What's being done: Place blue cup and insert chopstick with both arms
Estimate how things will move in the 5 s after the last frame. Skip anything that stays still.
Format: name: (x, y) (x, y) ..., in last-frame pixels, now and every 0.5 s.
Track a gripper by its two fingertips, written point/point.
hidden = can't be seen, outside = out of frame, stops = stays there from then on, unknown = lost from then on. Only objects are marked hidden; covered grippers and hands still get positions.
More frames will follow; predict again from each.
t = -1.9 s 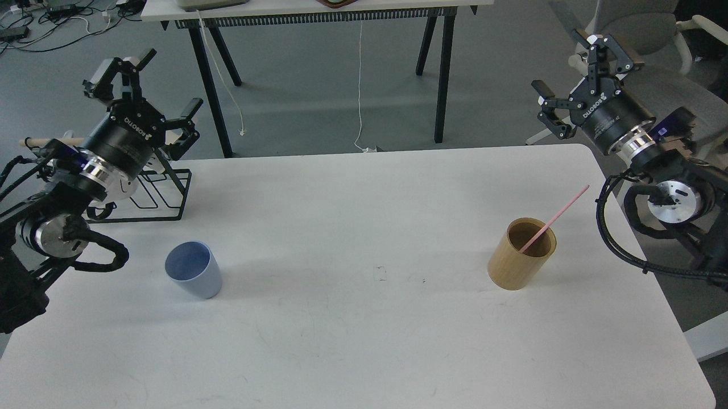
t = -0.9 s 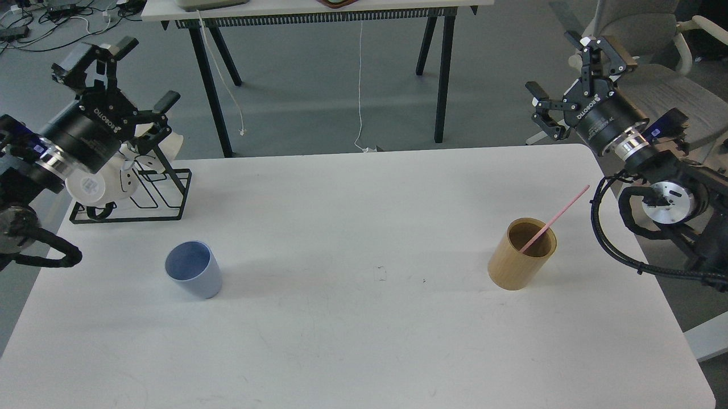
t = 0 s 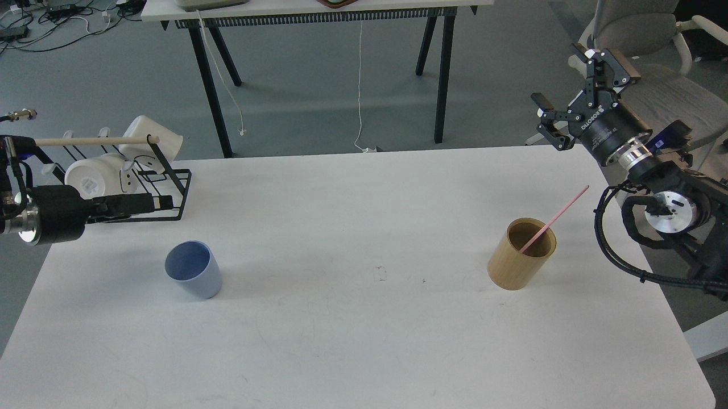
blue cup: (193, 269) (193, 269) (193, 269) (193, 269) (193, 269) (202, 260) (258, 192) (324, 202) (363, 211) (361, 220) (369, 230)
robot's left gripper: (166, 203)/(133, 208) (185, 236)/(150, 233) (196, 249)/(163, 244) (192, 248)/(169, 244) (184, 251)/(175, 250) (180, 247)/(180, 247) (237, 170)/(237, 170) (310, 180)/(310, 179) (363, 189)/(363, 189) (346, 199)/(346, 199) (371, 216)/(370, 216)
robot's right gripper: (574, 48)/(537, 94) (582, 51)/(546, 96) (586, 54)/(549, 99) (586, 54)/(550, 99) (586, 57)/(550, 101) (589, 59)/(552, 103) (689, 19)/(638, 63) outside/(696, 71) outside/(696, 77) stops

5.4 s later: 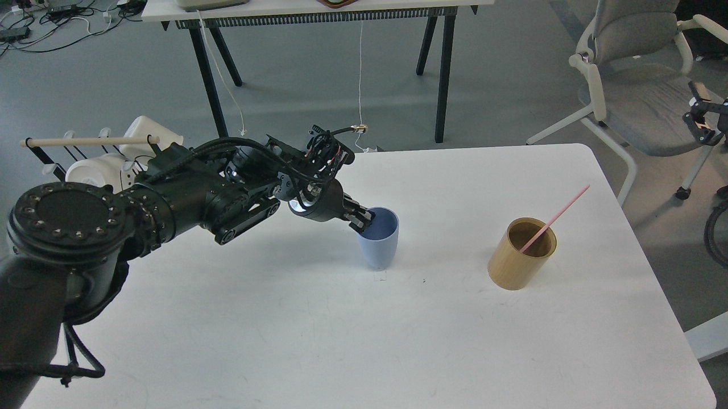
blue cup: (378, 237) (392, 241) stops
pink chopstick: (546, 228) (546, 228) (546, 228) (546, 228) (546, 228) (546, 228) (546, 228) (552, 221) (563, 164) (517, 121) (439, 164)
robot's left gripper: (368, 216)/(365, 213) (385, 220)/(375, 212) (415, 148)/(389, 156) (327, 6)/(340, 49) (300, 18)/(318, 60) (300, 23)/(319, 67) (297, 32)/(316, 74) (298, 36)/(316, 79) (300, 40)/(319, 83) (297, 54)/(314, 96) (292, 59)/(310, 100)
robot's right gripper: outside/(698, 82) outside/(697, 84) outside/(709, 79) outside (680, 121)/(715, 124) (569, 214)/(595, 218) (551, 206)/(559, 208) (558, 204)/(558, 204) (598, 128)/(598, 128) (504, 93)/(504, 93) (446, 134)/(446, 134)

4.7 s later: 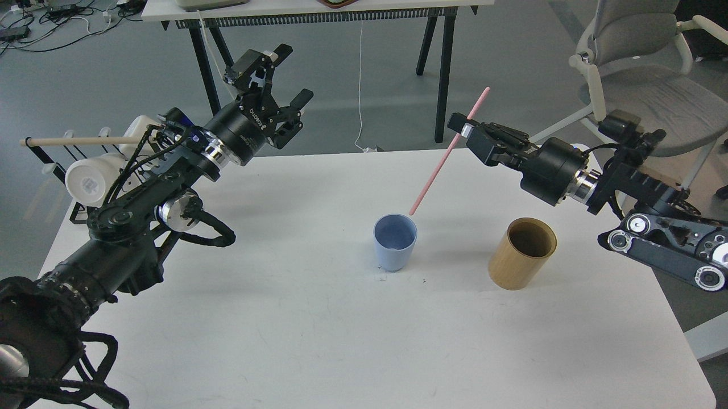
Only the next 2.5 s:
pink chopstick: (449, 151) (430, 176) (406, 190) (385, 211) stops
robot's left gripper: (294, 56)/(312, 97) (291, 63)/(309, 104) (288, 69)/(305, 109) (288, 69)/(306, 109) (269, 67)/(292, 107) (233, 91)/(262, 129)
robot's right gripper: (454, 122)/(454, 122) (429, 150)/(429, 150) (395, 170)/(411, 163) (397, 161)/(423, 155) (516, 56)/(503, 97) (546, 65)/(508, 113)

